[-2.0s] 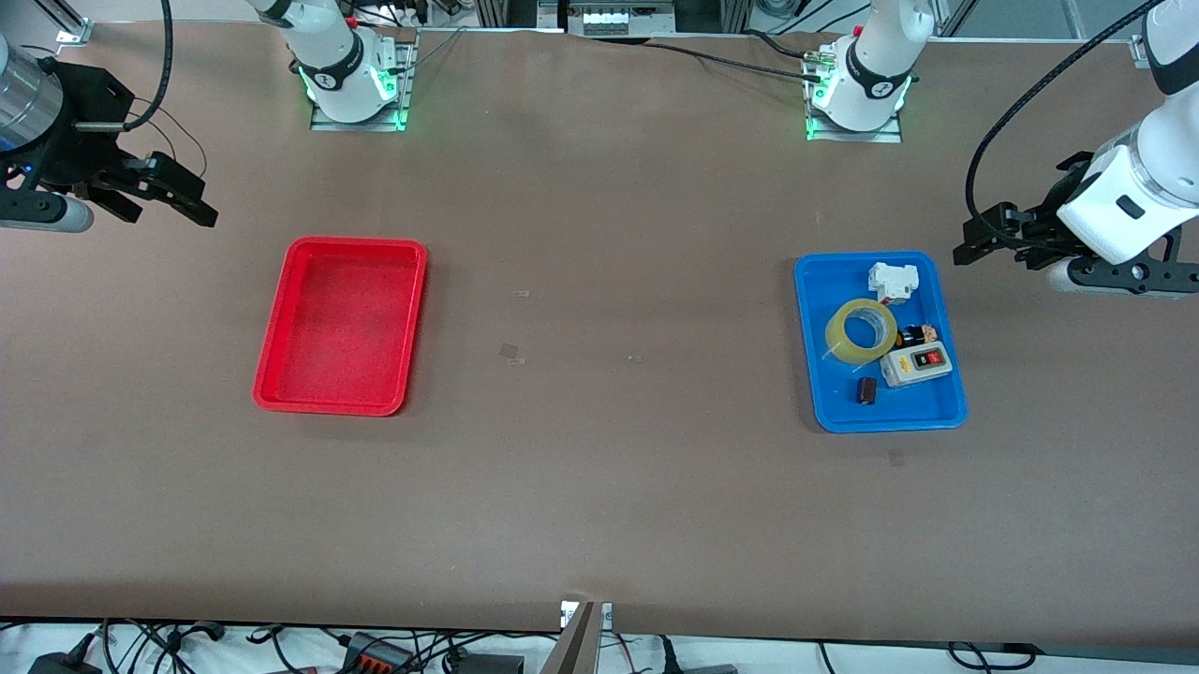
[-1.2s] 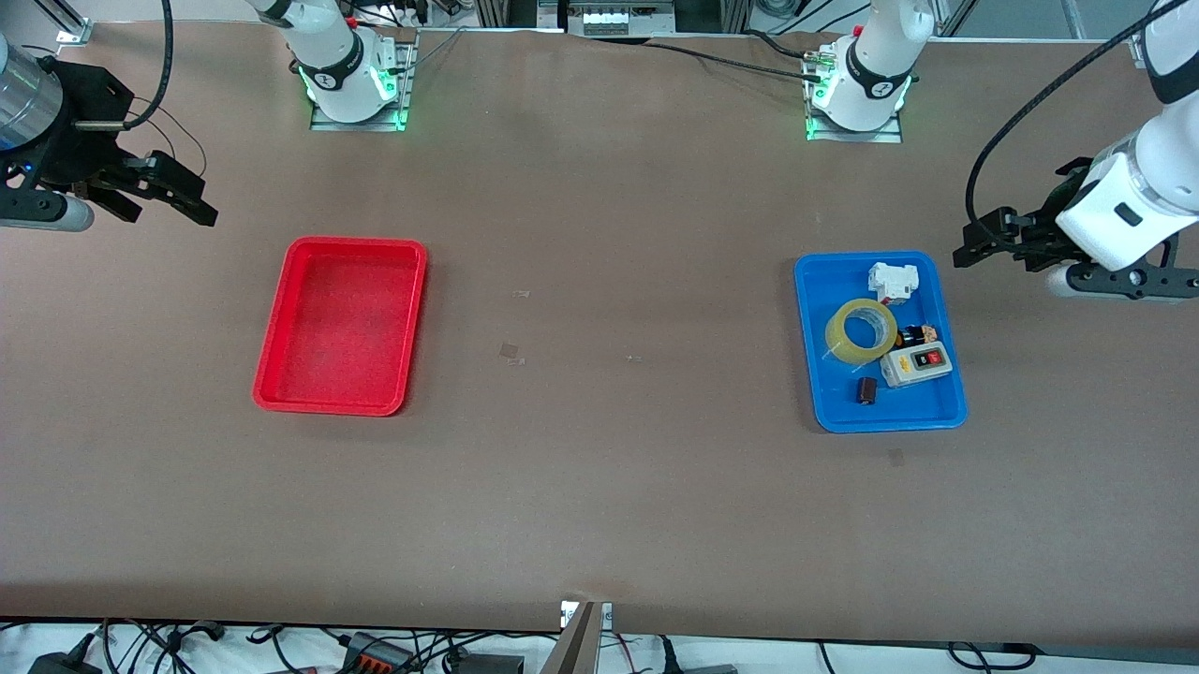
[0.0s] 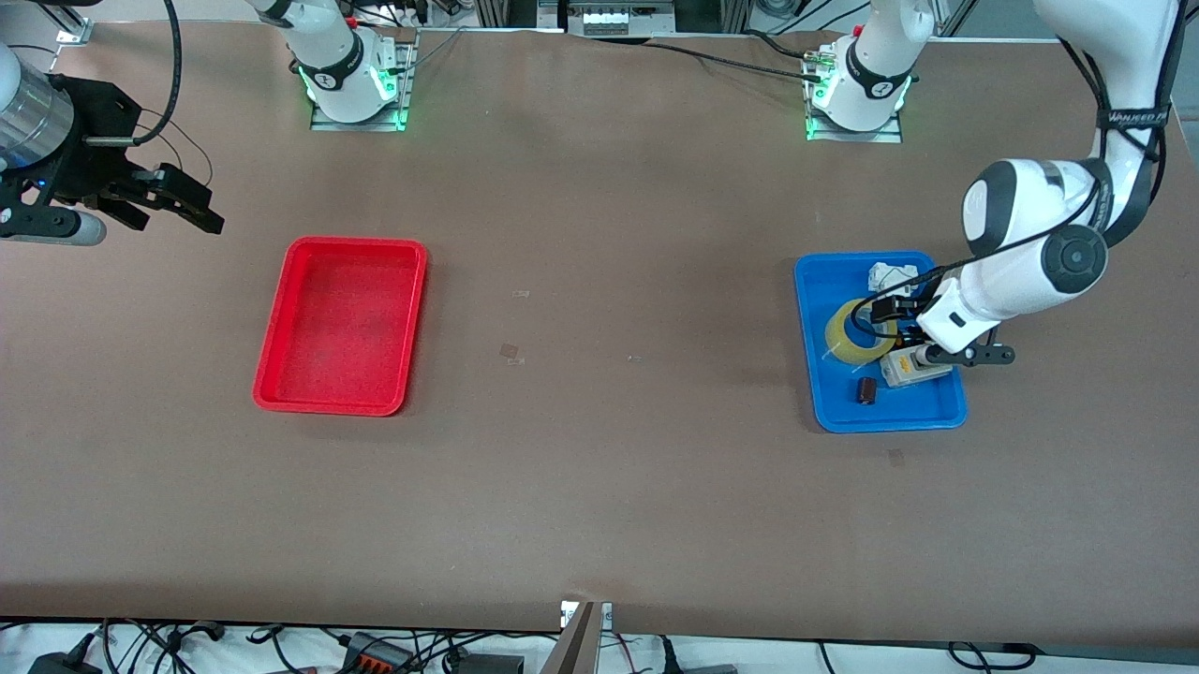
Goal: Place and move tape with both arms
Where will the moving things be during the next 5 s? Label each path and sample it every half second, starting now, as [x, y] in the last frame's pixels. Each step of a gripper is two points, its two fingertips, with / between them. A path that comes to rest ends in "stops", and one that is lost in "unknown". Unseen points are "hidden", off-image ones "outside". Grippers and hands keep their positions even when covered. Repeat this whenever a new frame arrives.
yellow tape roll: [860, 331] [860, 331] [859, 331] [856, 328] [853, 324] [813, 317] [725, 313] [631, 312] [611, 323] [598, 331] [598, 331]
robot's left gripper: [876, 317]/[928, 318] [861, 320]/[909, 320] [854, 318]/[901, 318] [852, 318]/[890, 318] [866, 322]/[879, 322] [845, 312]/[859, 312] [735, 303]/[749, 302] [646, 304]/[659, 301] [610, 316]/[623, 311] [593, 327]/[636, 309] [656, 330]/[706, 308]
robot's right gripper: [137, 218]/[210, 223] [137, 218]/[210, 224] [137, 218]/[210, 224] [137, 218]/[210, 224] [137, 218]/[210, 224] [137, 218]/[210, 224] [137, 218]/[209, 224] [137, 218]/[209, 224] [139, 222]/[211, 228] [141, 225]/[213, 231] [209, 238]/[280, 240]

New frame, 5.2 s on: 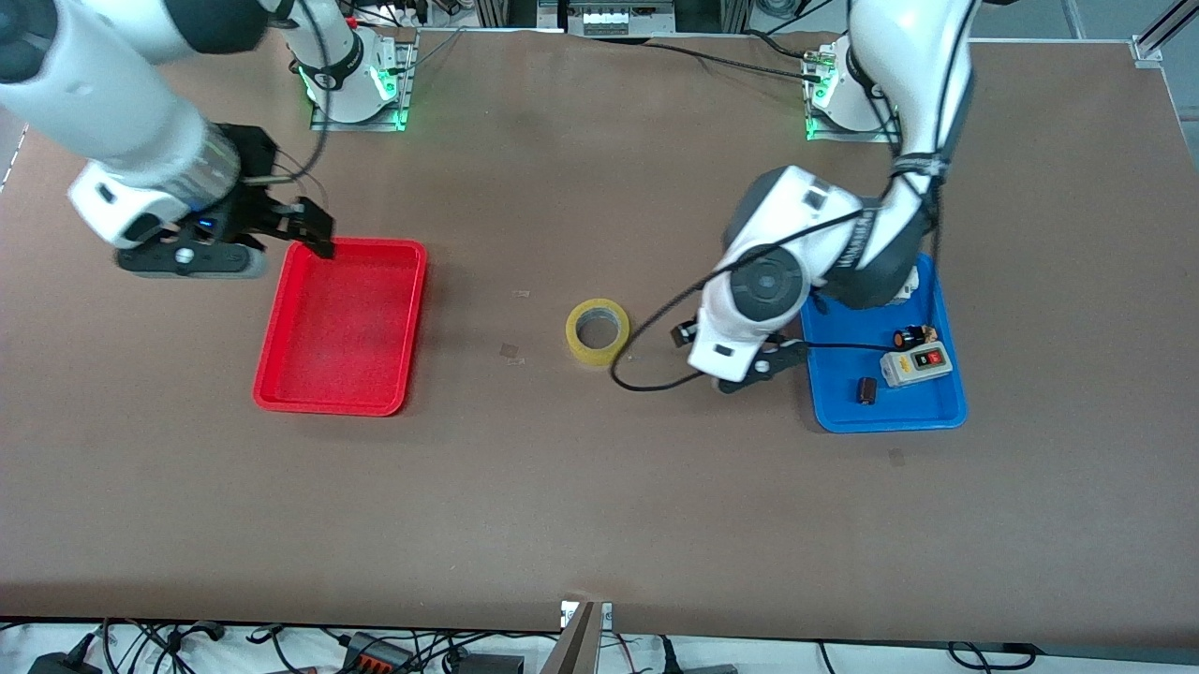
yellow tape roll: [598, 331] [598, 331] [598, 331] [598, 331] [598, 331] [598, 331] [544, 322] [473, 310] [402, 297] [351, 297] [347, 305]
robot's left gripper: [693, 332]/[745, 308] [828, 316]/[893, 300] [961, 300]/[1032, 301] [1005, 257]/[1081, 265] [997, 250]/[1072, 260] [989, 246]/[1064, 256] stops
robot's right gripper: [258, 250]/[327, 250] [423, 285]/[483, 286] [513, 308]/[565, 308] [541, 316]/[589, 313] [545, 328]/[593, 324] [553, 336]/[590, 332] [559, 338]/[570, 337] [462, 333]/[473, 334] [373, 303]/[384, 304] [316, 298]/[327, 298] [319, 309]/[331, 308]

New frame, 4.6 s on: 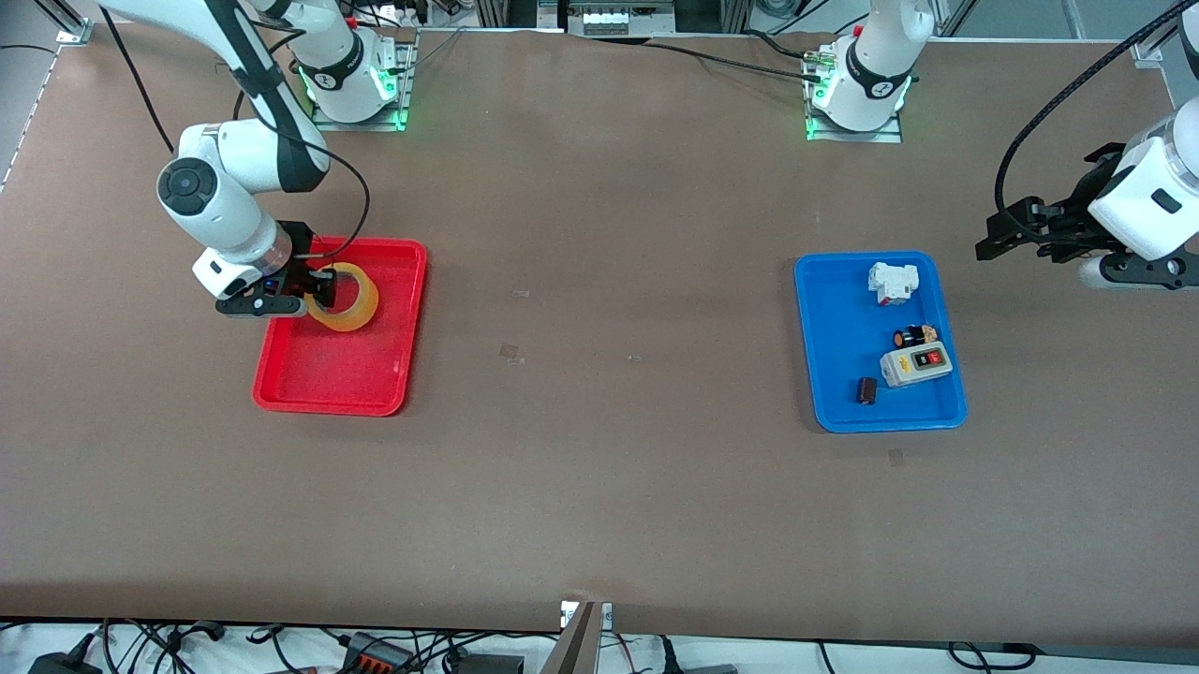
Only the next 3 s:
robot's right gripper: [312, 302]/[322, 301] [317, 309]/[332, 309] [281, 319]/[329, 318] [221, 303]/[278, 304] [136, 260]/[208, 263] [161, 240]/[234, 245] [119, 199]/[196, 207]

